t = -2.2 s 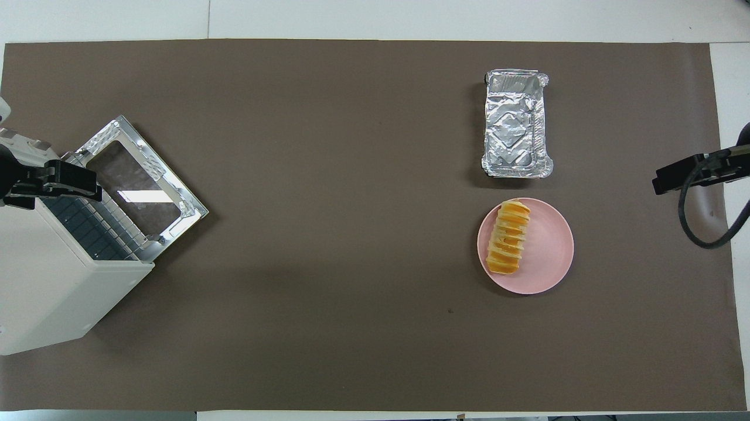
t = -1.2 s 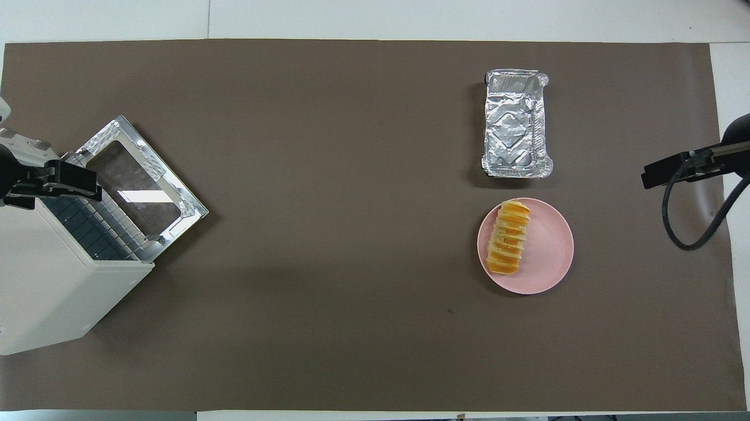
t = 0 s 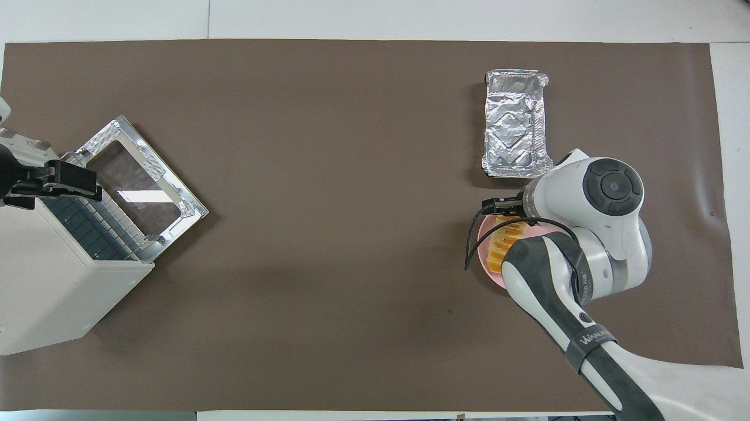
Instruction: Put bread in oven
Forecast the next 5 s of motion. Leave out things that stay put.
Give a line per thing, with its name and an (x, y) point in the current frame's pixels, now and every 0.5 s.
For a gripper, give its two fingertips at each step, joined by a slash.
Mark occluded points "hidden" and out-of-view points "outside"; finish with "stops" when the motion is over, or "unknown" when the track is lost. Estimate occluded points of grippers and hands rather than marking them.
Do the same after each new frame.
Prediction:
ridged golden bread: (509, 237) (508, 237) (507, 237) (509, 234) (520, 201) (524, 160) (516, 131) (508, 125) (501, 121) stops
robot's right gripper: (534, 207)/(492, 208) (527, 215)/(486, 216) (527, 217)/(490, 219) (513, 217)/(505, 218) (532, 181)/(527, 182) (538, 130)/(533, 130) (524, 108)/(520, 108) (520, 104)/(515, 105) (538, 102)/(503, 106) (569, 100)/(527, 108) (568, 108)/(530, 117)

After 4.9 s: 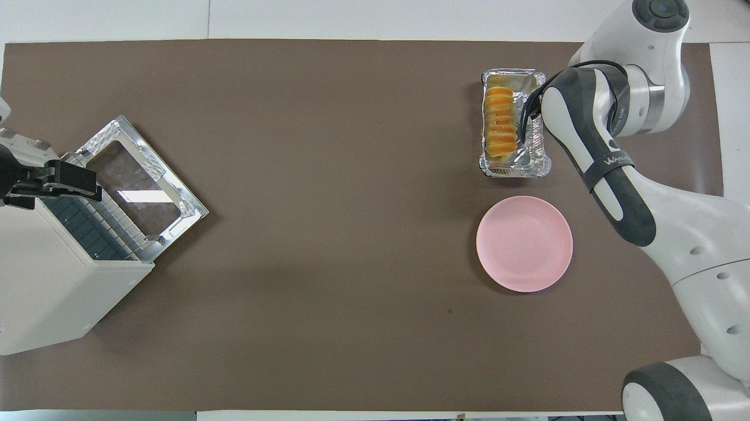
ridged golden bread: (500, 120) (506, 122) (507, 127) (480, 137) (381, 164) (319, 208) (329, 218) stops
aluminium foil tray: (514, 123) (520, 123) (522, 126) (495, 134) (388, 165) (325, 210) (336, 222) stops
robot's left gripper: (94, 193)/(30, 201) (97, 193)/(33, 201) (93, 193)/(30, 201) (93, 193)/(29, 201) (93, 193)/(29, 201) (93, 193)/(29, 201) (92, 193)/(29, 201) (94, 193)/(30, 201) (129, 196)/(66, 200) (255, 203)/(196, 204) (370, 222)/(322, 222)
robot's right gripper: (568, 107)/(530, 116) (551, 116)/(541, 118) (546, 114)/(546, 114) (534, 119)/(533, 119) (412, 157)/(411, 157) (362, 204)/(361, 204) (368, 214)/(367, 214) (372, 213)/(362, 214) (415, 197)/(371, 196) (531, 149)/(480, 151) (619, 151)/(563, 160)

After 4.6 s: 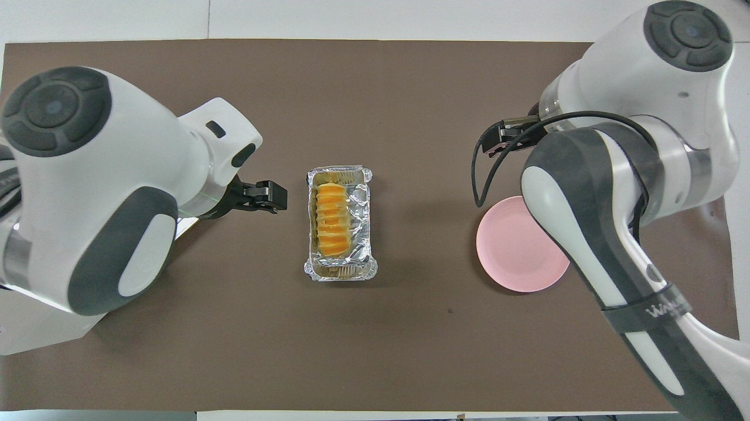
ridged golden bread: (333, 220) (333, 220) (333, 220) (333, 220) (333, 220) (324, 218) (266, 201) (162, 174) (116, 190) (101, 194) (87, 197)
aluminium foil tray: (341, 223) (341, 223) (341, 223) (341, 223) (341, 223) (331, 221) (274, 203) (172, 176) (130, 190) (115, 192) (100, 194)
robot's left gripper: (281, 205)/(225, 206) (384, 229)/(337, 229) (395, 227)/(352, 228) (392, 228)/(351, 228) (383, 228)/(357, 228) (366, 230)/(365, 230) (320, 203)/(319, 203) (206, 165)/(205, 166) (161, 176)/(160, 176) (156, 185)/(155, 186) (135, 186)/(134, 186)
robot's right gripper: (554, 146)/(502, 150) (635, 154)/(578, 164) (681, 171)/(622, 182) (699, 183)/(637, 196) (706, 178)/(643, 191) (707, 178)/(644, 191) (703, 182)/(641, 194) (697, 182)/(636, 194) stops

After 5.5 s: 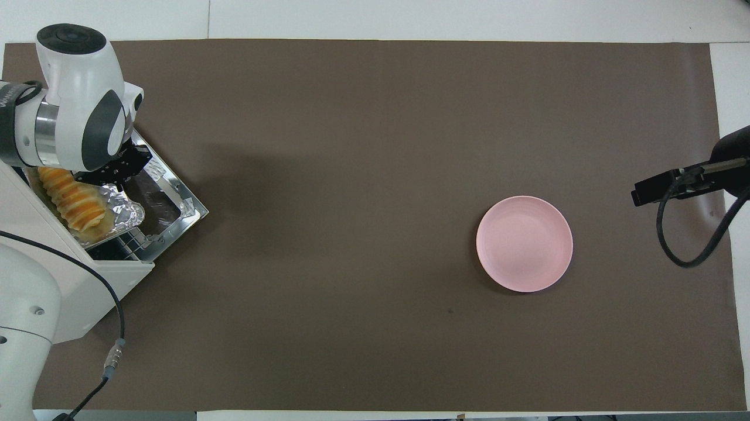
ridged golden bread: (71, 198) (62, 198) (63, 198) (71, 199) (73, 205) (69, 212) stops
aluminium foil tray: (86, 194) (76, 194) (77, 193) (84, 194) (86, 200) (80, 207) (74, 208) stops
robot's left gripper: (120, 186)/(119, 187) (108, 185)/(107, 186) (106, 183)/(105, 184) (118, 186)/(117, 186) (120, 193)/(119, 193) (114, 200)/(113, 200) (102, 205)/(101, 205) (114, 197)/(87, 207) (127, 179)/(77, 200) (134, 154)/(83, 175) (70, 143)/(6, 159)

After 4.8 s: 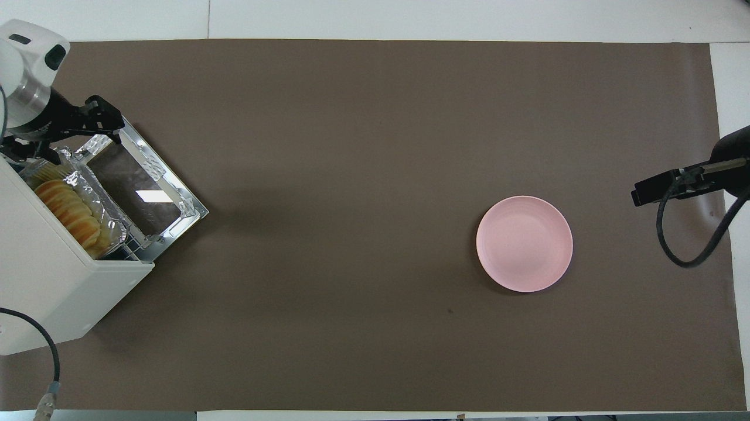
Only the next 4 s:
robot's left gripper: (106, 138)/(48, 157) (41, 154)/outside (43, 156)/outside (69, 168)/(2, 178) (81, 184)/(14, 192) (87, 200)/(21, 207) (86, 218)/(19, 225) (87, 215)/(20, 222) (92, 188)/(25, 195)

